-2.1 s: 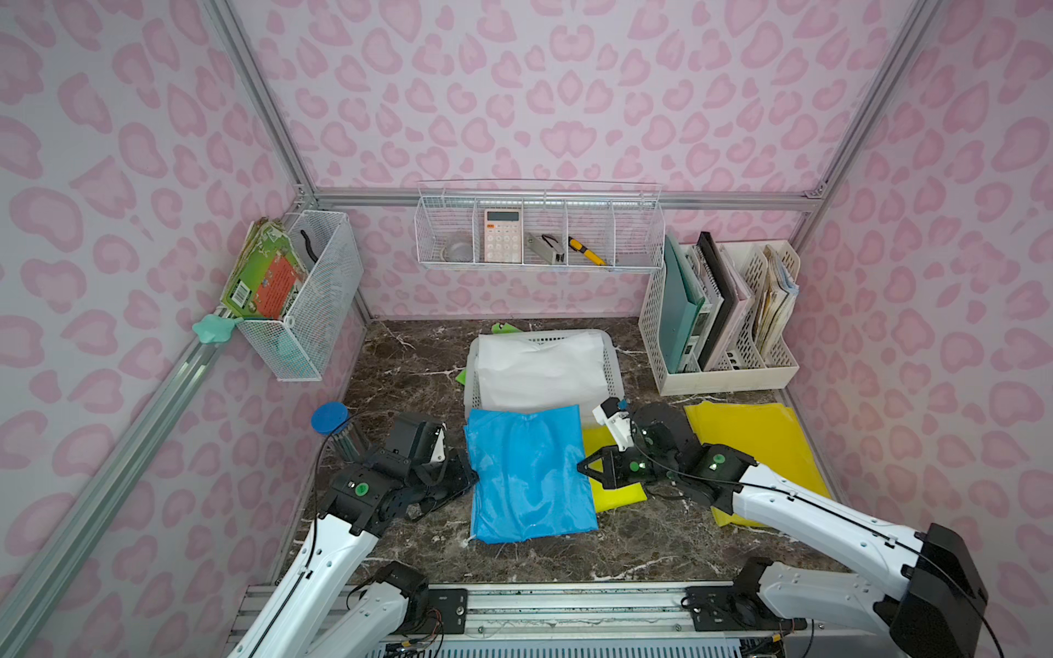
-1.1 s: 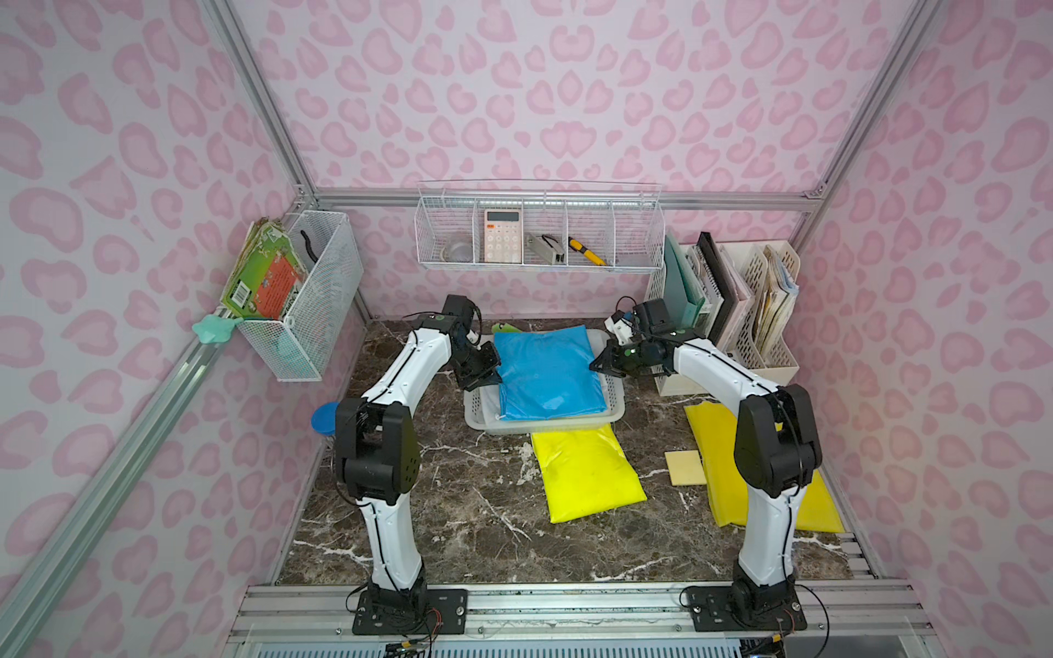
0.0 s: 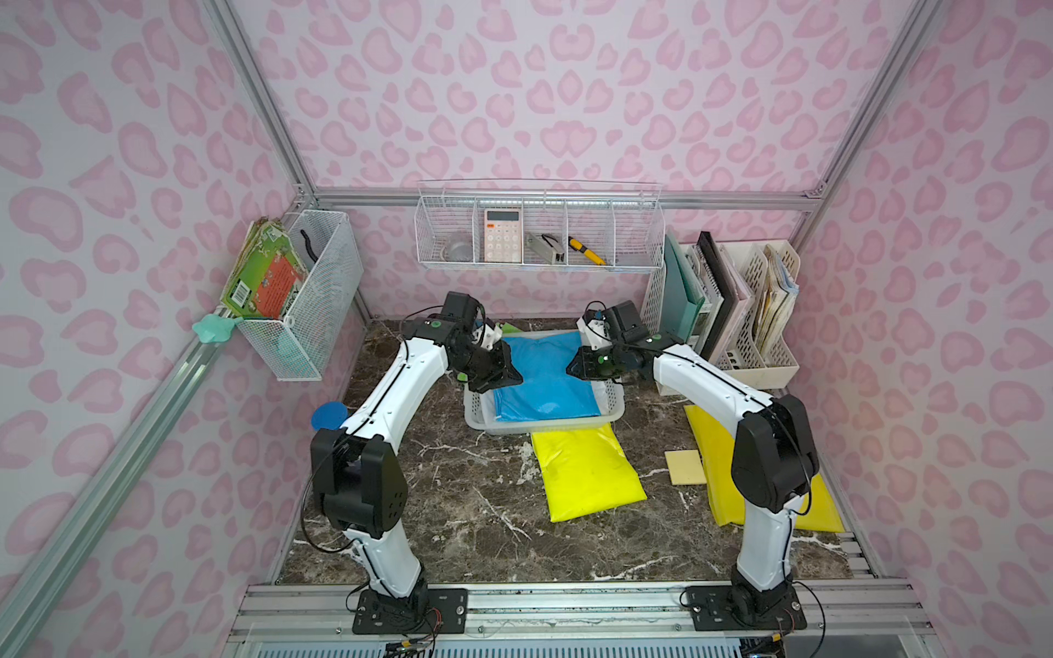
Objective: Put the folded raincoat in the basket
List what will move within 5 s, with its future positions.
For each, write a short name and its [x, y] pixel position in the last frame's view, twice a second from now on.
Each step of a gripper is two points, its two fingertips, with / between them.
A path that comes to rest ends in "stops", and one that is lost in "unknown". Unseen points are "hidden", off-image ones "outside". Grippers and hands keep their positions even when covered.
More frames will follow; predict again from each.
blue folded raincoat: [545, 377] [545, 378] [544, 378] [541, 378] [535, 384] [491, 438] [461, 477] [455, 483] stops
white plastic basket: [545, 382] [545, 382] [545, 382] [544, 382] [538, 384] [491, 438] [457, 476] [450, 482] stops
white folded raincoat: [541, 377] [541, 377] [541, 377] [541, 377] [537, 380] [495, 435] [467, 474] [459, 480] stops
small bright yellow folded raincoat: [587, 470] [587, 470] [587, 470] [587, 470] [587, 471] [588, 472] [588, 470] [586, 468] [587, 467] [585, 465] [609, 443]
robot's left gripper: [519, 380]/[521, 379] [504, 404]/[505, 404] [492, 391]/[509, 379] [467, 422]/[490, 409] [453, 424]/[478, 411] [448, 427]/[474, 413] [447, 440]/[473, 426] [449, 442]/[476, 428] [470, 439]/[494, 425] stops
robot's right gripper: [566, 370]/[572, 370] [577, 370]/[582, 371] [597, 357]/[622, 357] [601, 376]/[609, 377] [598, 363]/[601, 363] [555, 429]/[559, 430] [528, 464]/[532, 465] [517, 453]/[538, 459] [600, 488]/[618, 496] [598, 498]/[613, 511] [621, 481]/[621, 481]

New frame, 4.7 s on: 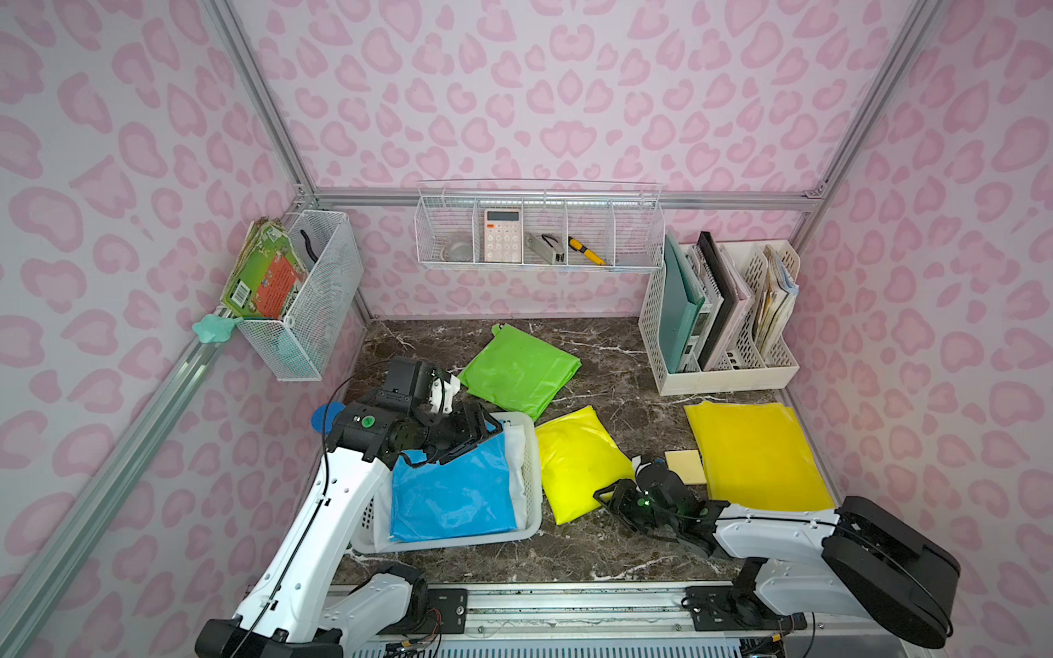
small bright yellow folded raincoat: [584, 464] [625, 429] [618, 439] [611, 448] [609, 451] [613, 447] [619, 443] [619, 443] [622, 438] [567, 421] [472, 471]
robot's left gripper: [477, 443]/[501, 428] [485, 438]/[510, 425] [535, 420]/[561, 414] [559, 401]/[583, 397] [569, 411]/[587, 408] [569, 426]/[586, 424] [568, 431]/[590, 429] [570, 431]/[591, 429] [585, 415]/[586, 415] [520, 409]/[521, 409] [418, 473]/[420, 473]
robot's right gripper: [595, 495]/[605, 505] [653, 458]/[654, 458] [659, 460]/[660, 461] [644, 462]/[664, 468] [642, 474]/[661, 484] [645, 468]/[648, 470] [655, 460]/[656, 461] [654, 460]/[655, 461] [655, 459]/[656, 460] [606, 430]/[607, 430] [508, 468]/[509, 468]

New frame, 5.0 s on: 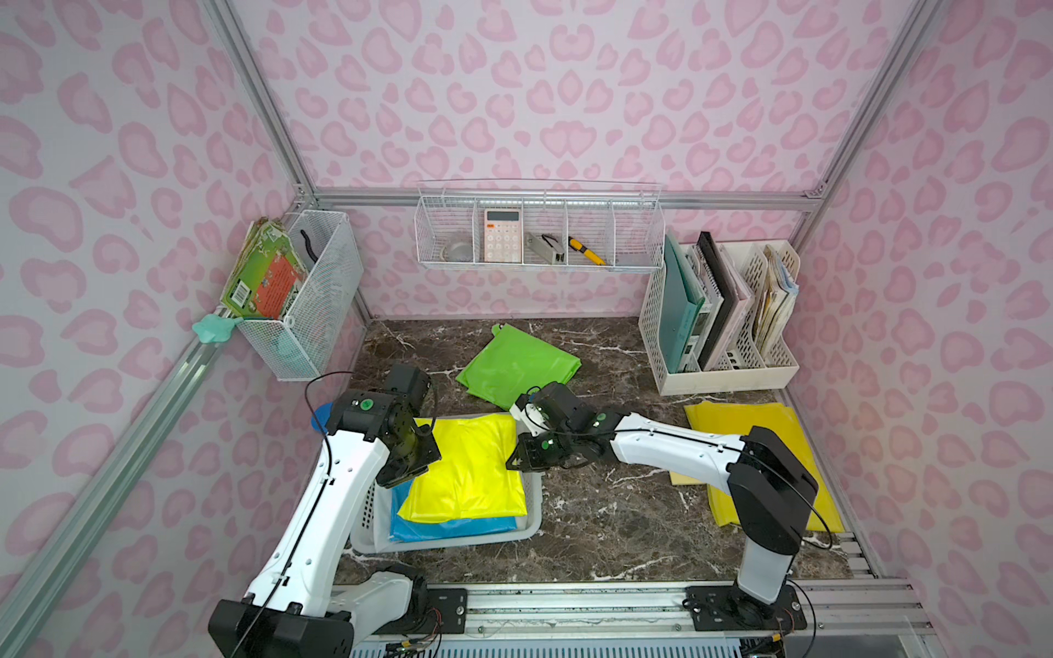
blue folded raincoat: [452, 485] [510, 492] [539, 493] [545, 492] [545, 490] [545, 490] [545, 490] [545, 490] [531, 490] [490, 490] [462, 489]
white plastic basket: [448, 484] [507, 490] [536, 490] [541, 490] [541, 490] [541, 490] [541, 490] [541, 490] [529, 491] [488, 490] [456, 487]
white folded raincoat: [454, 482] [510, 490] [540, 490] [546, 490] [546, 490] [546, 490] [546, 490] [546, 490] [534, 490] [493, 489] [462, 487]
small bright yellow folded raincoat: [467, 470] [533, 474] [544, 471] [542, 483] [539, 491] [537, 489] [536, 490] [533, 489] [521, 490] [483, 490] [454, 487]
robot's left gripper: [418, 471]/[420, 470] [484, 482]/[486, 481] [504, 481]/[505, 480] [488, 514]/[490, 513] [487, 513]/[488, 512] [468, 491]/[487, 485] [493, 477]/[495, 477] [482, 457]/[483, 456] [479, 426]/[482, 425] [481, 423]/[483, 422] [483, 422]/[488, 418]
robot's right gripper: [508, 465]/[509, 464] [575, 467]/[576, 467] [588, 458]/[589, 458] [575, 469]/[576, 469] [574, 473]/[575, 473] [573, 437]/[586, 435] [551, 446]/[551, 446] [568, 412]/[583, 412] [604, 460]/[625, 460] [537, 480]/[549, 484] [573, 427]/[591, 435]

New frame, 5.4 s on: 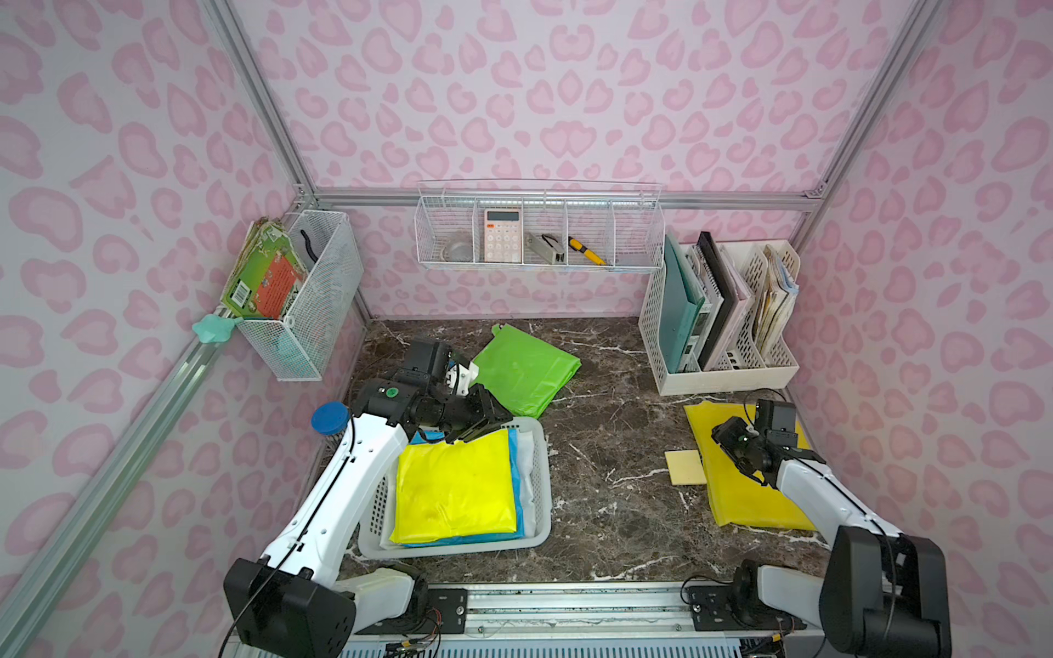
large yellow folded raincoat: [762, 464] [693, 464] [640, 469] [626, 469] [625, 469] [629, 456] [632, 452] [636, 451] [643, 448] [648, 446] [643, 437]
pale yellow sticky note pad: [686, 467] [639, 487] [589, 501] [579, 503] stops
robot's left gripper: [500, 425]/[512, 417] [507, 441]/[519, 433] [532, 438]/[545, 431] [590, 423]/[597, 421] [597, 443]/[605, 441] [590, 451]/[598, 449] [594, 440]/[603, 438] [591, 436]/[602, 435] [582, 411]/[602, 407] [581, 425]/[602, 422] [595, 429]/[597, 428]
robot's right gripper: [713, 428]/[727, 444] [666, 442]/[678, 452] [581, 436]/[603, 440] [639, 488]/[659, 495] [649, 524]/[671, 536] [676, 461]/[692, 477] [676, 473]/[693, 489] [674, 481]/[678, 486] [701, 468]/[703, 469] [697, 467]/[699, 468] [691, 463]/[693, 465]

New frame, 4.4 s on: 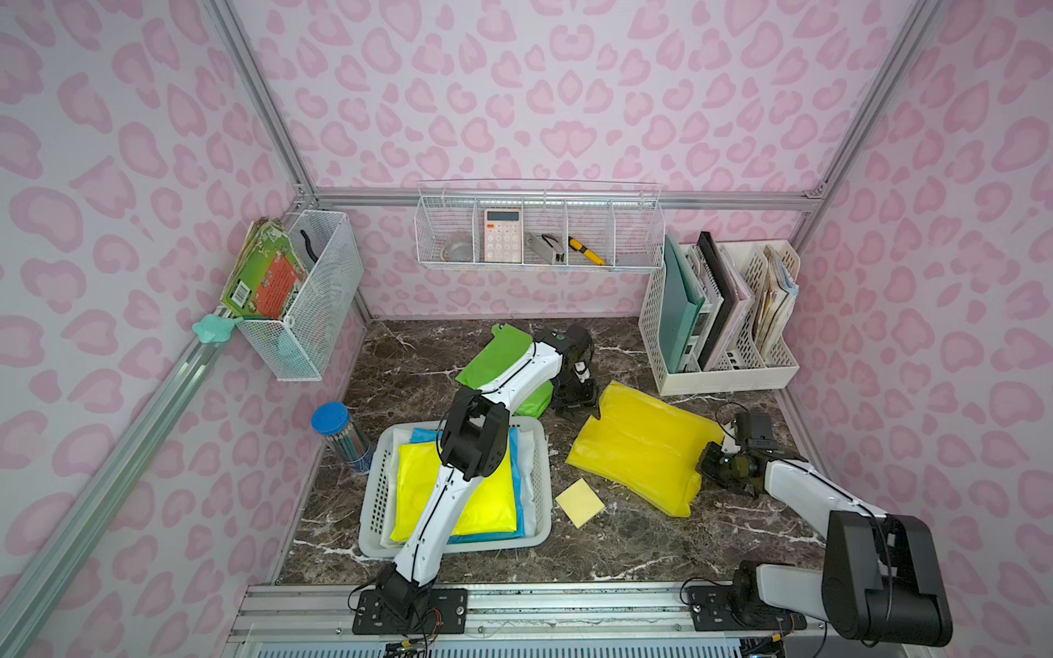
blue folded raincoat: [462, 489] [462, 489] [462, 489] [462, 489] [464, 489] [483, 488] [534, 486] [546, 485] hidden hidden hidden
white plastic basket: [456, 487] [456, 487] [456, 487] [456, 487] [458, 487] [478, 486] [534, 483] [546, 482] stops
small bright yellow folded raincoat: [454, 487] [454, 487] [454, 487] [454, 487] [456, 487] [476, 488] [529, 484] hidden hidden hidden hidden
large yellow folded raincoat: [648, 447] [643, 438] [638, 429] [572, 424] [472, 477] [503, 479] [576, 465] [555, 470] [544, 481] stops
pale yellow sticky note pad: [579, 503] [579, 503] [579, 503] [579, 503] [579, 503] [579, 503] hidden [633, 497] stops
robot's left gripper: [580, 421]/[601, 418] [593, 430]/[599, 429] [590, 410]/[591, 410] [526, 403]/[528, 403] [412, 478]/[414, 477] [466, 497]/[468, 496] [550, 472]/[552, 471] [504, 478]/[505, 478] [478, 507]/[488, 504] [477, 482]/[482, 481] [495, 487]/[497, 486]
robot's right gripper: [698, 467]/[700, 469] [692, 463]/[694, 465] [688, 453]/[690, 454] [614, 419]/[616, 420] [513, 469]/[515, 469] [575, 462]/[577, 462] [641, 448]/[644, 449] [606, 439]/[608, 440] [591, 456]/[593, 456] [595, 448]/[602, 449] [600, 455]/[617, 455]

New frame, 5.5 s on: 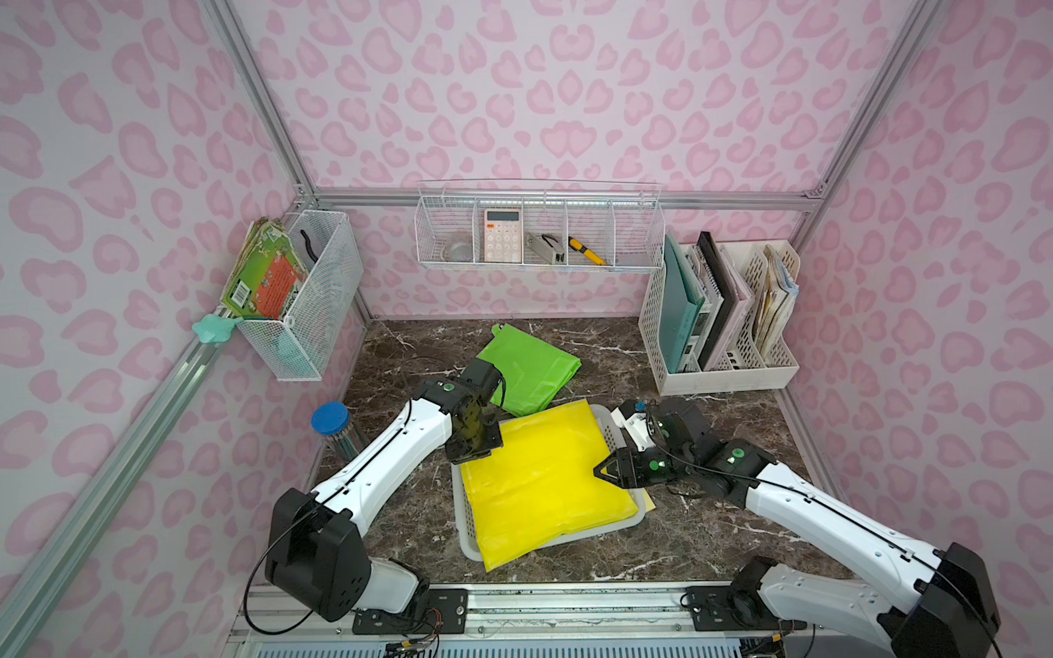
white plastic basket: [546, 482] [546, 482] [546, 482] [546, 482] [546, 482] [546, 482] [550, 481] [626, 461] [645, 456] stops
large yellow folded raincoat: [543, 480] [543, 480] [543, 480] [537, 476] [542, 479] [543, 479] [544, 477] [621, 456] [640, 451] stops
green folded raincoat: [518, 370] [518, 370] [518, 370] [518, 370] [518, 370] [518, 370] [518, 370] [520, 373] [520, 373] [522, 374] [500, 423]
pale yellow sticky note pad: [633, 497] [633, 497] [633, 497] [633, 497] [633, 497] [633, 497] [636, 497] [704, 501] [721, 502] stops
robot's left gripper: [485, 454]/[486, 454] [492, 428]/[494, 427] [490, 473]/[491, 473] [487, 450]/[489, 450] [505, 487]/[506, 486] [489, 466]/[506, 459] [464, 478]/[486, 469] [453, 454]/[483, 442] [506, 378]/[520, 372] [512, 394]/[520, 390] [493, 454]/[499, 450]
robot's right gripper: [595, 472]/[607, 470] [579, 493]/[591, 490] [571, 488]/[583, 486] [576, 498]/[588, 496] [583, 479]/[595, 479] [602, 436]/[620, 436] [615, 453]/[640, 450] [701, 438]/[731, 446] [700, 400]/[728, 409] [684, 412]/[706, 419] [662, 415]/[681, 419]

